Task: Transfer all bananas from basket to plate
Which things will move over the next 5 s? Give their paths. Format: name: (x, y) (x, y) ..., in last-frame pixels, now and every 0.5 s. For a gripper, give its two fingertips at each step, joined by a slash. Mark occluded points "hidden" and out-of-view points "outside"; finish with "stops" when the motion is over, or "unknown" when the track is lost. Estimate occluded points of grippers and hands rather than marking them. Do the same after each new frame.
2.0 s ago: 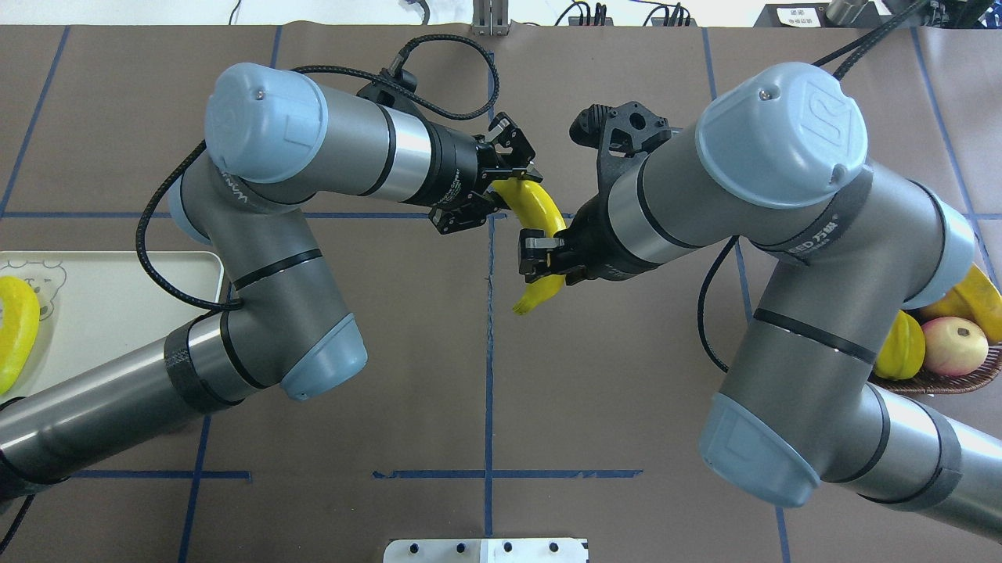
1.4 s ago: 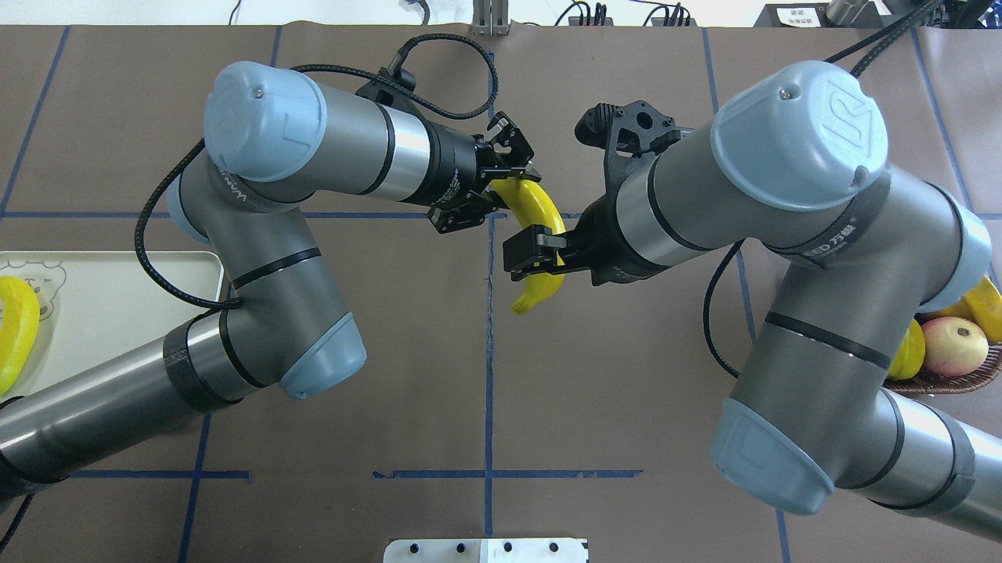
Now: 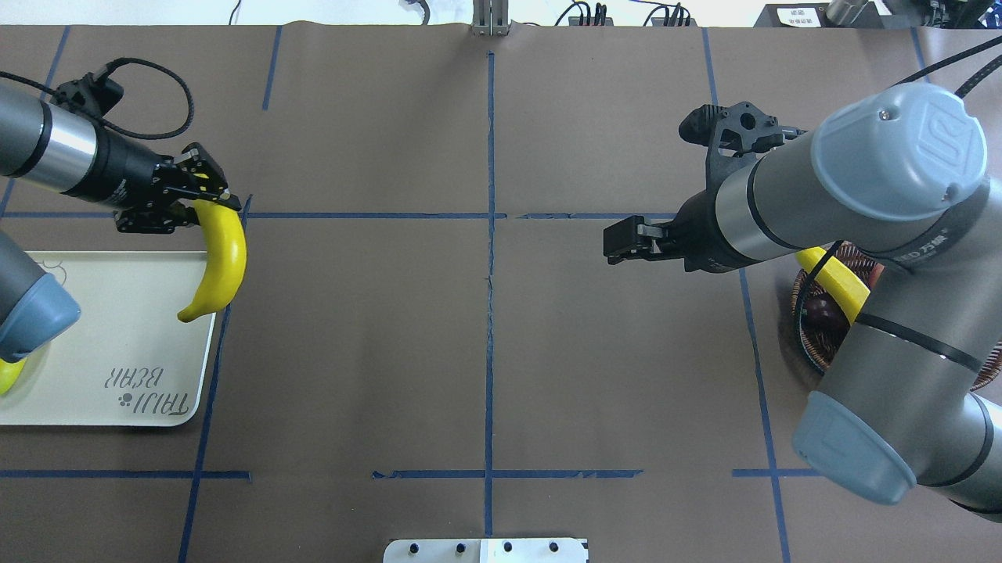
yellow banana: (221, 260) (139, 296) (79, 321) (48, 325) stops
robot's left gripper: (218, 221)/(239, 205) (137, 256)/(160, 244) (82, 282)/(105, 272) (49, 289)/(74, 281) (43, 290)/(69, 283) (21, 287)/(80, 270) (12, 261)/(72, 240) (17, 240)/(81, 216) (22, 236)/(86, 212) stops
robot's right gripper: (612, 256)/(681, 262) (616, 259)/(685, 267) (629, 244)/(696, 258) (649, 250)/(717, 264) (660, 252)/(727, 265) (707, 254)/(775, 257) (804, 263)/(870, 252) (834, 281)/(896, 268) (833, 290)/(891, 276) (832, 301)/(887, 287) (829, 309)/(879, 295)

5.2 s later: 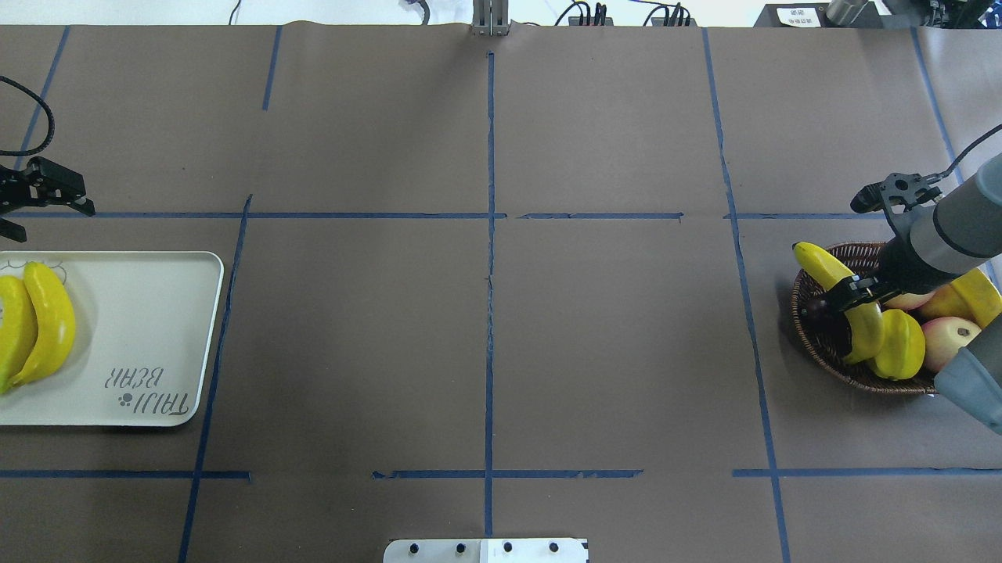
yellow banana: (849, 300) (844, 304) (842, 279) (797, 263) (704, 258) (610, 252) (568, 265) (538, 269) (528, 276) (517, 287) (512, 298)
robot's left gripper: (25, 233)/(89, 210) (26, 232)/(89, 208) (26, 231)/(90, 207) (45, 216)/(108, 192) (147, 185)/(204, 151) (250, 190)/(299, 148) (309, 190)/(354, 142) (387, 213)/(427, 156) (444, 244)/(484, 187) (459, 251)/(500, 195) (468, 259)/(510, 205)
robot's right gripper: (830, 310)/(876, 297) (832, 324)/(855, 318) (835, 303)/(858, 297) (786, 255)/(810, 250) (649, 248)/(675, 248) (590, 265)/(617, 265) (551, 281)/(578, 280) (522, 284)/(551, 284) (512, 289)/(541, 288) (501, 306)/(531, 304) (494, 314)/(524, 311)

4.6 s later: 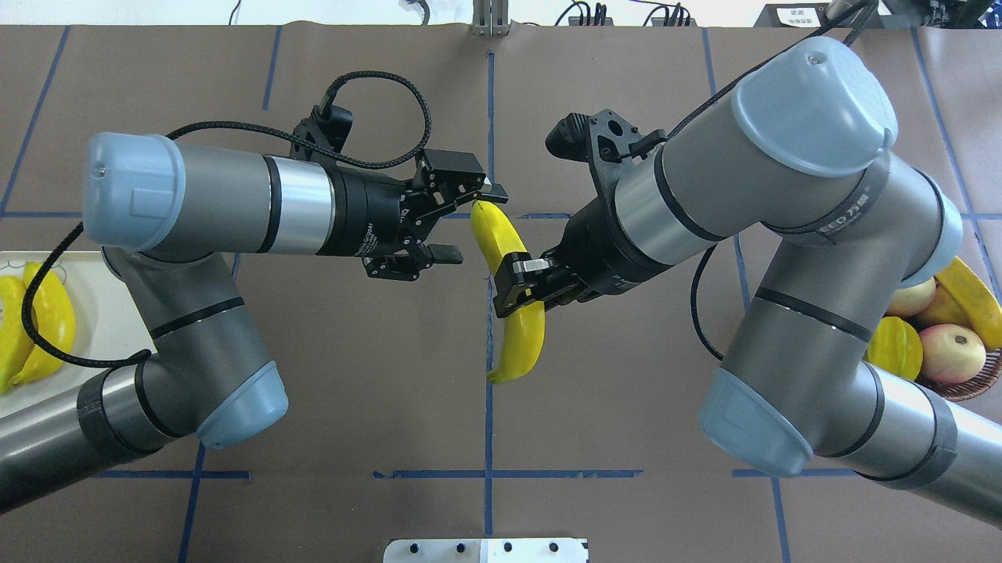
yellow banana: (514, 291) (512, 300) (510, 308) (503, 309) (464, 298) (318, 287) (166, 306) (99, 316) stops
robot's left gripper: (462, 253)/(503, 198) (471, 260)/(511, 208) (488, 259)/(512, 229) (491, 256)/(508, 236) (455, 247)/(471, 228) (299, 222)/(316, 206) (153, 259)/(172, 247) (96, 272)/(117, 263) (79, 274)/(107, 263) (64, 272)/(120, 249) (85, 258)/(143, 234)
robot's right gripper: (498, 309)/(528, 307) (493, 314)/(523, 312) (493, 314)/(523, 312) (479, 311)/(544, 307) (501, 305)/(570, 301) (592, 289)/(656, 291) (667, 264)/(729, 271) (679, 261)/(741, 269) (682, 260)/(744, 268) (704, 250)/(766, 260) (813, 244)/(873, 241)

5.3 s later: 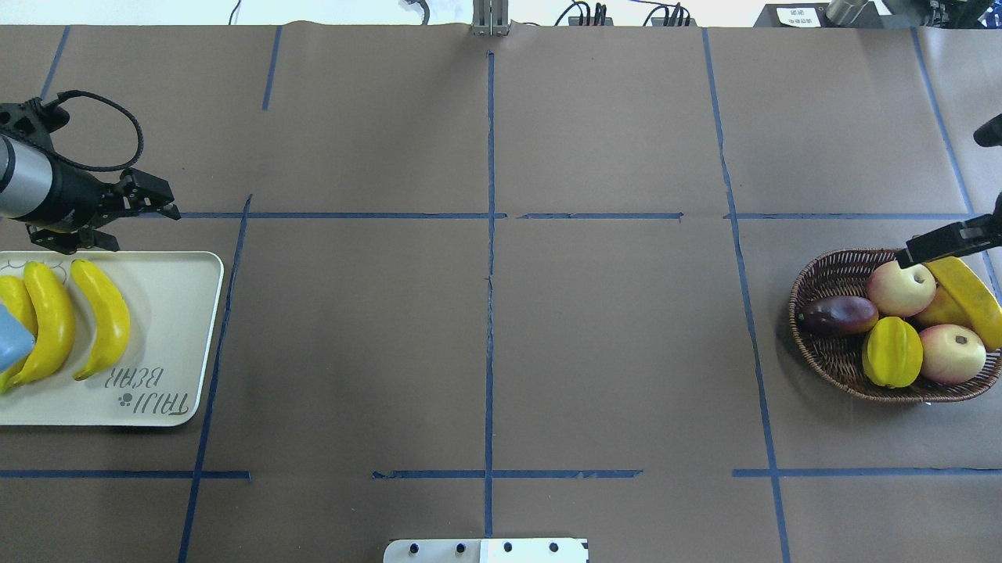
darker yellow banana: (966, 291) (966, 291) (966, 291) (966, 291) (966, 290) (970, 280) (973, 269) (970, 247) (846, 201) (690, 213) (583, 246)
robot's left gripper: (114, 244)/(171, 217) (141, 241)/(196, 210) (147, 243)/(203, 213) (149, 243)/(205, 213) (150, 241)/(206, 212) (152, 240)/(208, 211) (154, 238)/(210, 209) (155, 238)/(210, 208) (191, 227)/(244, 193) (316, 222)/(364, 176) (379, 218)/(423, 164)
robot's right gripper: (894, 258)/(954, 246) (945, 284)/outside (957, 296)/outside (956, 300)/outside (950, 306)/outside (955, 308)/(995, 296) (960, 300)/(986, 291) (971, 269)/(998, 259) (833, 210)/(856, 202) (666, 220)/(693, 216) (567, 256)/(597, 252)

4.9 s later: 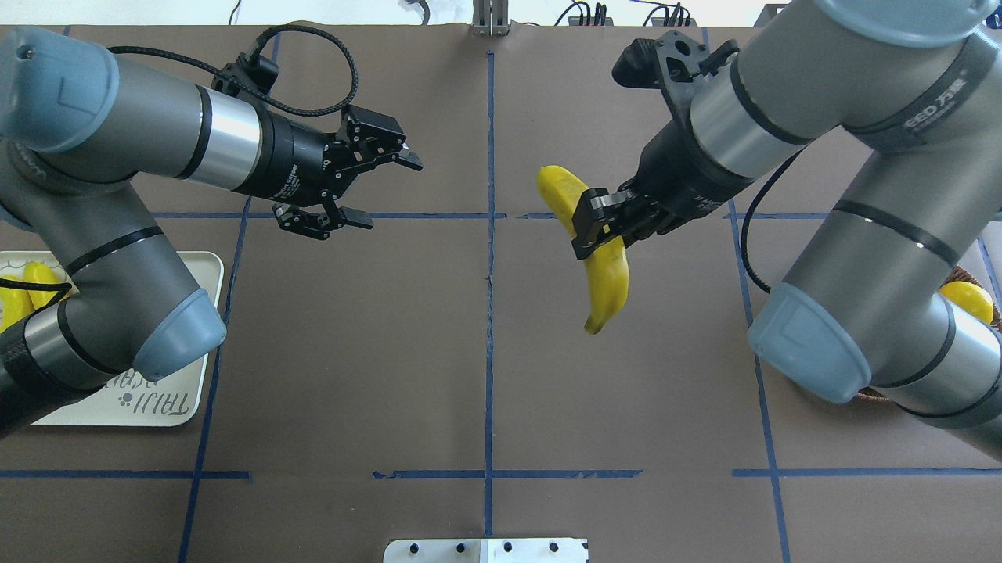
darker yellow banana: (593, 242) (528, 262) (499, 272) (497, 277) (499, 285) (479, 282) (389, 271) (293, 276) (221, 297) (149, 319) (154, 313)
robot's left gripper: (371, 220)/(416, 167) (434, 226)/(477, 166) (456, 239)/(498, 179) (466, 246)/(502, 195) (479, 235)/(496, 211) (471, 233)/(487, 211) (391, 223)/(409, 204) (267, 234)/(285, 219) (181, 266)/(200, 254) (143, 278)/(164, 267) (116, 280)/(167, 255)
robot's right gripper: (579, 251)/(609, 246) (503, 281)/(534, 276) (480, 288)/(511, 283) (478, 287)/(510, 282) (473, 286)/(518, 280) (470, 287)/(543, 277) (507, 286)/(578, 277) (567, 272)/(635, 268) (614, 260)/(680, 260) (622, 258)/(688, 259) (623, 256)/(689, 257)

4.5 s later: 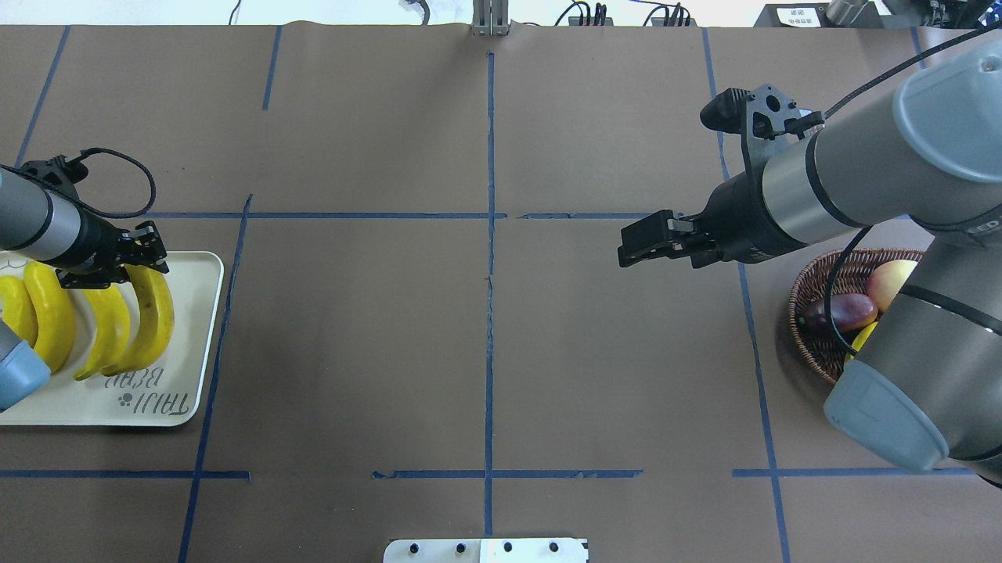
robot's left gripper: (143, 278)/(164, 267) (116, 280)/(167, 255) (93, 261)/(151, 236) outside/(26, 203) outside outside outside outside outside outside outside
robot's right gripper: (622, 258)/(688, 259) (623, 256)/(689, 257) (676, 222)/(745, 223) (823, 192)/(891, 176) outside outside outside outside outside stops

